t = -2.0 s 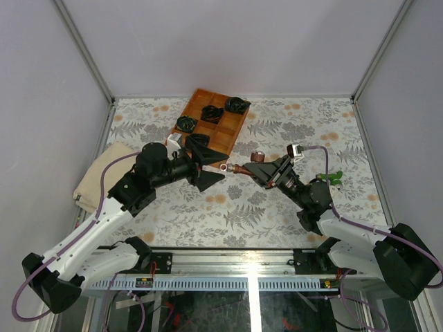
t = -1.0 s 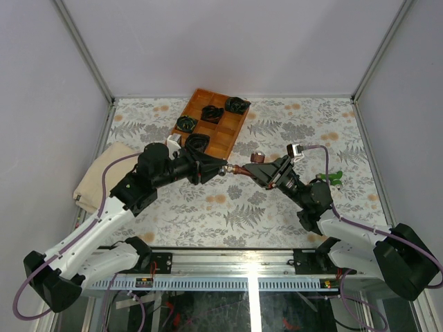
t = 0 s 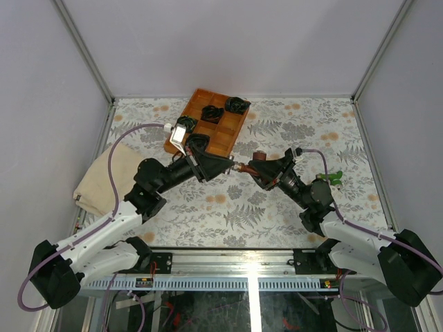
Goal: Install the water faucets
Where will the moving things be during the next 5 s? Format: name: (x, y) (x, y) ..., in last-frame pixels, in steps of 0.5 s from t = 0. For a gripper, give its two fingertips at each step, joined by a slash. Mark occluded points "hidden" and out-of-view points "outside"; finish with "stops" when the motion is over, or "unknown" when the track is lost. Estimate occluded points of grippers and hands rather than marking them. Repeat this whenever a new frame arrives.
reddish-brown faucet: (255, 168) (255, 171) (256, 173) (256, 173) (253, 176) (250, 177) (243, 179) (231, 181) (228, 181) (228, 181) (238, 198)
silver tee fitting: (230, 166) (230, 166) (230, 169) (230, 168) (229, 172) (226, 175) (219, 174) (209, 169) (201, 178) (198, 184) (201, 190)
robot's left gripper: (234, 161)/(235, 162) (235, 168)/(237, 171) (235, 170)/(237, 174) (234, 169)/(236, 171) (234, 172)/(235, 175) (230, 172)/(231, 176) (226, 172)/(227, 176) (218, 168)/(219, 170) (204, 186)/(205, 186) (203, 186)/(204, 185) (204, 190)/(206, 189)
robot's right gripper: (249, 161)/(245, 165) (249, 164)/(245, 168) (249, 166)/(246, 170) (248, 166)/(245, 170) (248, 167)/(245, 173) (244, 168)/(241, 174) (251, 169)/(246, 180) (256, 172)/(265, 177) (237, 181)/(253, 171) (223, 181)/(233, 169) (235, 185)/(240, 182)

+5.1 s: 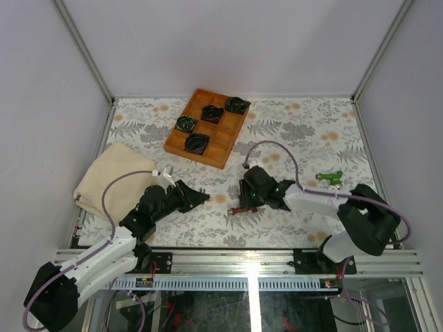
reddish-brown faucet: (244, 207) (244, 212) (244, 213) (244, 215) (243, 216) (240, 216) (239, 213) (244, 209) stops
silver tee fitting: (203, 194) (215, 209) (222, 215) (224, 214) (224, 214) (224, 212) (222, 210) (220, 208) (224, 211) stops
robot's left gripper: (208, 198)/(209, 197) (217, 212)/(219, 211) (226, 216)/(227, 214) (228, 214)/(229, 212) (228, 214)/(230, 212) (229, 212)/(230, 210) (228, 210)/(229, 208) (224, 206)/(225, 205) (227, 211)/(228, 209) stops
robot's right gripper: (241, 203)/(250, 201) (244, 202)/(260, 204) (247, 211)/(258, 212) (243, 211)/(250, 213) (241, 213)/(245, 215) (239, 220)/(243, 221) (237, 213)/(240, 214) (247, 206)/(250, 207) (246, 207)/(250, 208) (245, 205)/(248, 207) (243, 205)/(247, 206)

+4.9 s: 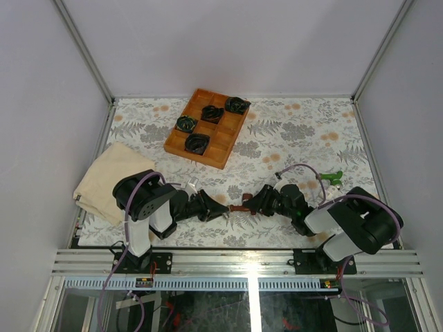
reddish-brown faucet: (243, 205) (243, 205) (251, 192) (256, 187) (257, 184) (253, 185) (250, 186) stops
silver tee fitting: (226, 211) (226, 210) (222, 193) (219, 186) stops
robot's left gripper: (228, 208)/(229, 206) (228, 208)/(229, 206) (225, 184)/(225, 184) stops
robot's right gripper: (243, 204)/(247, 206) (242, 204)/(246, 206) (251, 190)/(255, 187) (254, 190)/(258, 183) (256, 187)/(259, 178) (251, 188)/(254, 179) stops

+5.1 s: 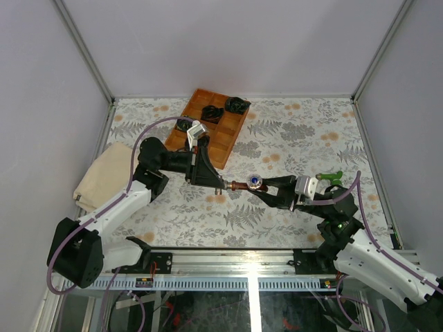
robot's left gripper: (226, 183)/(225, 184) (226, 184)/(225, 185) (226, 184)/(226, 184) (225, 183)/(225, 183) (224, 181)/(224, 182) (223, 182)/(223, 185) (221, 184)/(222, 189) (222, 187)/(222, 193) (229, 184)/(229, 189) stops
robot's right gripper: (248, 188)/(251, 179) (248, 189)/(250, 180) (248, 189)/(250, 179) (246, 186)/(248, 178) (245, 182)/(247, 176) (242, 180)/(243, 178) (238, 181)/(238, 180) (238, 183)/(237, 183) (244, 184)/(243, 180) (245, 182)/(244, 178) (243, 178)/(241, 180)

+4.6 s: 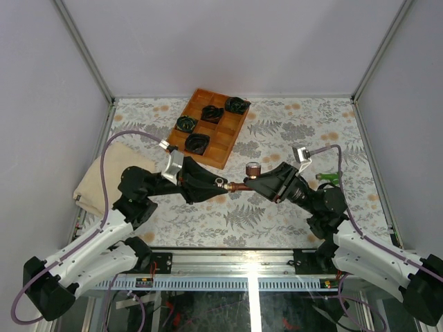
robot's left gripper: (229, 185)/(229, 190) (229, 183)/(230, 188) (232, 187)/(232, 193) (232, 183)/(232, 195) (233, 173)/(235, 206) (215, 159)/(228, 179) (206, 175)/(214, 165) (215, 183)/(220, 170) (220, 187)/(225, 177) (224, 187)/(227, 179) (226, 184)/(228, 181)

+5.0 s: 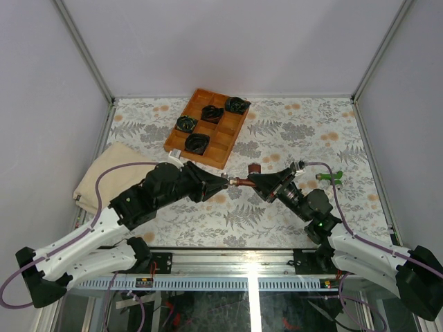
silver tee fitting: (226, 181) (229, 177) (230, 176) (231, 176) (232, 179) (231, 180) (230, 182) (230, 185) (230, 188) (234, 192) (234, 193)
robot's left gripper: (227, 184)/(228, 181) (229, 182)/(230, 180) (230, 177)/(232, 177) (230, 178)/(232, 180) (231, 181)/(232, 184) (229, 181)/(230, 184) (229, 179)/(231, 186) (228, 181)/(232, 202) (234, 188)/(235, 191) (238, 189)/(238, 193) (236, 191)/(237, 194)

